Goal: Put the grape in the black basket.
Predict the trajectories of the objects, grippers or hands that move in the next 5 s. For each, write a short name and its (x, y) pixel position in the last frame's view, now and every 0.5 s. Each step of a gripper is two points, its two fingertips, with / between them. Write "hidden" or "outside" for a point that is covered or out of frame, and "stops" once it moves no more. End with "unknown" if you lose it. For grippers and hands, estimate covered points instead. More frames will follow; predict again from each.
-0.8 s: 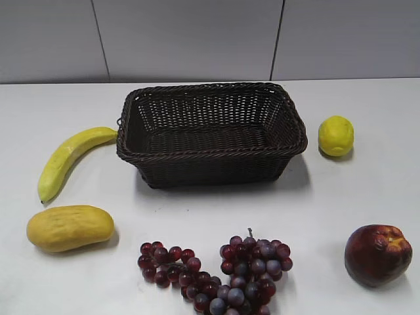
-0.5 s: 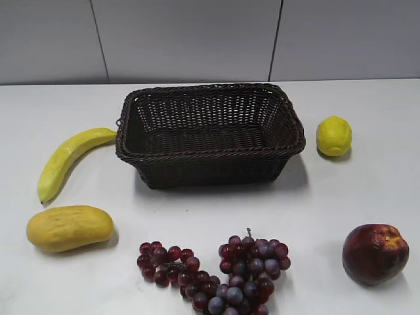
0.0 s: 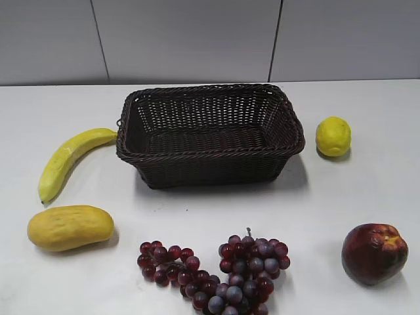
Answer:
bunch of purple grapes: (220, 276) (220, 276) (220, 276) (220, 276) (220, 276) (220, 276) (220, 276) (219, 277) (219, 277) (223, 246) (224, 145)
robot's left gripper: outside outside outside outside outside (100, 161)/(120, 198) (200, 248)/(229, 305) (223, 273)/outside (224, 294)/outside (229, 265)/(239, 287) (212, 145)/(217, 168)

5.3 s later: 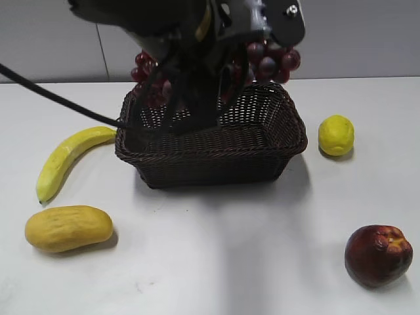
bunch of purple grapes: (215, 73) (211, 52) (213, 107) (199, 133) (192, 140) stops
robot's left gripper: (209, 69)/(210, 93) (198, 40)/(201, 60) (216, 103)/(216, 119) (191, 111)/(195, 146) (147, 36)/(168, 70) (73, 54)/(107, 65) outside/(4, 95) outside outside stops

